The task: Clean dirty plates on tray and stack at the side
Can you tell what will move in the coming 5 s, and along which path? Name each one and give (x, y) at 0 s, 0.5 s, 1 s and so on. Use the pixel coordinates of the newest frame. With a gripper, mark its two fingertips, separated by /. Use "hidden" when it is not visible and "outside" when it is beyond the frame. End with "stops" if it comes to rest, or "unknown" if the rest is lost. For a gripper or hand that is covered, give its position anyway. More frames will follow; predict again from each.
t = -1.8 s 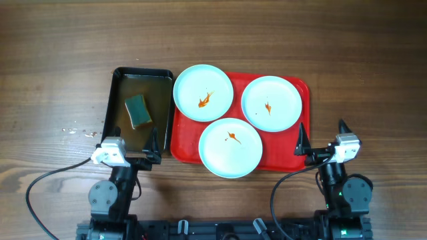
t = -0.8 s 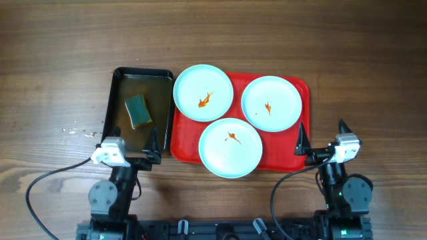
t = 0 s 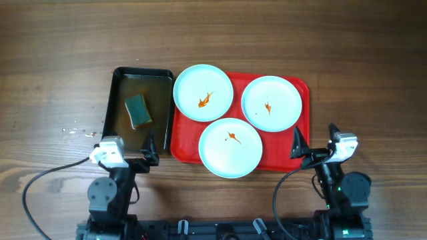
green and yellow sponge: (138, 111) (138, 111) (138, 111) (139, 111) (140, 111) (143, 102) (145, 100) (186, 109) (230, 122) (238, 139) (224, 129)
robot's left gripper: (117, 132)/(150, 131) (111, 119)/(146, 112) (115, 110)/(148, 101) (119, 113)/(142, 103) (137, 113)/(148, 108) (144, 102)/(144, 102) (146, 102)/(146, 102) (164, 103)/(164, 103) (237, 124)/(238, 124) (240, 141)/(240, 141) (217, 137)/(217, 137)
robot's right gripper: (296, 127)/(329, 124) (285, 124)/(316, 127) (255, 140)/(275, 141) (259, 147)/(268, 149) (259, 147)/(267, 149) (259, 147)/(267, 149) (259, 147)/(267, 149) (260, 145)/(265, 147) stops

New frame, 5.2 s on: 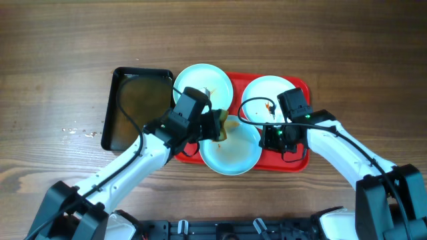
green and yellow sponge: (220, 125) (231, 135) (228, 138) (223, 134) (213, 124) (191, 118) (147, 117) (149, 119) (151, 123) stops
light blue plate with thin sauce streak: (230, 145) (231, 145) (233, 145) (237, 142) (241, 136) (242, 135) (240, 135) stops
light blue plate with small sauce spot: (272, 103) (272, 103) (273, 103) (279, 102) (287, 96) stops
robot's left gripper: (219, 126)/(219, 126) (229, 135)/(229, 135) (226, 139)/(226, 139) (222, 132)/(222, 132) (219, 123)/(219, 123) (188, 115)/(188, 115) (148, 118)/(150, 118) (143, 113)/(161, 113) (141, 120)/(162, 120) (145, 122)/(164, 121) (144, 119)/(165, 114)
robot's right gripper: (261, 144)/(263, 145) (260, 145)/(264, 146) (260, 146)/(261, 146) (266, 147)/(266, 147) (271, 146)/(271, 146) (267, 142)/(270, 143) (267, 141)/(269, 142) (267, 141)/(269, 142) (267, 141)/(269, 142) (265, 138)/(269, 139) (266, 141)/(266, 141)

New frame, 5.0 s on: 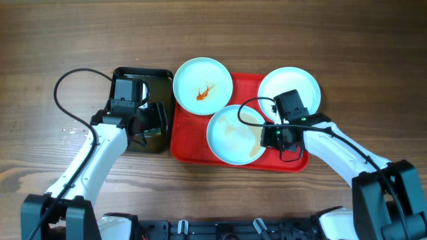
light blue plate with thin sauce streak: (236, 135) (254, 112) (264, 103) (268, 94) (314, 82) (362, 116) (359, 116) stops
light blue plate with large sauce smear: (203, 86) (203, 86) (203, 86) (203, 86) (203, 86) (203, 86) (203, 86) (203, 86) (203, 86) (204, 104) (212, 113)
robot's right gripper: (266, 141)/(266, 141) (292, 106)/(292, 106) (289, 87)/(289, 86) (292, 85)/(292, 84) (342, 95)/(342, 95) (384, 138)/(384, 138) (338, 106)/(346, 116) (252, 103)/(269, 101) (231, 86)/(245, 85) (230, 105)/(230, 105) (242, 115)/(243, 115)

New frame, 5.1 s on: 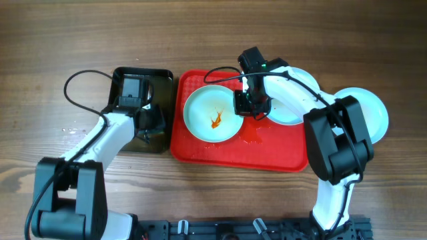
green and yellow sponge: (153, 122) (155, 115) (155, 110) (155, 105) (172, 107) (203, 114) (214, 119) (188, 120) (161, 120) (154, 119) (154, 118)
robot's left gripper: (148, 123)/(162, 119) (154, 118)/(155, 118) (146, 85)/(146, 85) (141, 79)/(141, 79) (181, 102)/(181, 102) (232, 119)/(232, 119) (211, 118)/(211, 118) (180, 96)/(180, 96) (146, 120)/(163, 117) (145, 114)/(164, 112) (145, 128)/(162, 125)

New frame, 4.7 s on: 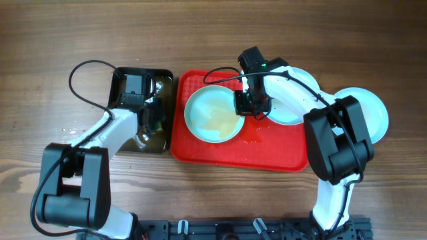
light blue plate with large sauce smear: (214, 114) (214, 114) (214, 114) (214, 114) (214, 114) (226, 103) (236, 91) (237, 78) (275, 80) (357, 102) (357, 112)
robot's left gripper: (154, 111)/(156, 110) (156, 124)/(156, 124) (142, 106)/(164, 102) (149, 111)/(164, 109) (157, 119)/(157, 119) (136, 118)/(165, 112) stops
robot's right gripper: (243, 114)/(244, 114) (243, 114)/(244, 114) (243, 114)/(244, 114) (244, 115)/(244, 115) (244, 115)/(244, 115) (252, 103)/(252, 103) (261, 85)/(261, 85) (252, 72)/(253, 72) (310, 75)/(310, 75) (382, 129)/(382, 129) (365, 112)/(372, 123)

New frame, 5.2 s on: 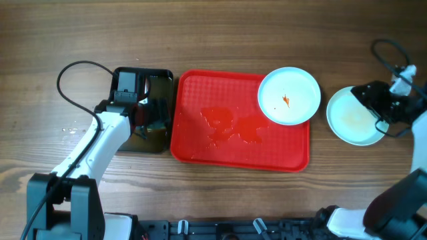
green and yellow sponge: (155, 116) (155, 116) (155, 116) (155, 116) (155, 116) (154, 117) (154, 113) (159, 112) (168, 117) (195, 100) (246, 123)
light blue plate with small sauce spot: (290, 95) (290, 95) (290, 95) (270, 101) (244, 112) (234, 117) stops
black water basin: (138, 110) (138, 110) (138, 110) (138, 110) (138, 110) (138, 110) (138, 110) (142, 110) (148, 110) stops
robot's left gripper: (136, 117)/(166, 111) (136, 117)/(166, 111) (136, 118)/(166, 112) (136, 119)/(166, 113) (141, 107)/(171, 102) (138, 117)/(165, 105) (153, 110)/(153, 110) (155, 103)/(156, 103) (177, 111)/(177, 111) (198, 94)/(198, 94) (249, 118)/(250, 118)
robot's right gripper: (352, 90)/(361, 98) (323, 90)/(336, 95) (315, 101)/(320, 104) (296, 109)/(297, 109) (263, 120)/(263, 120) stops

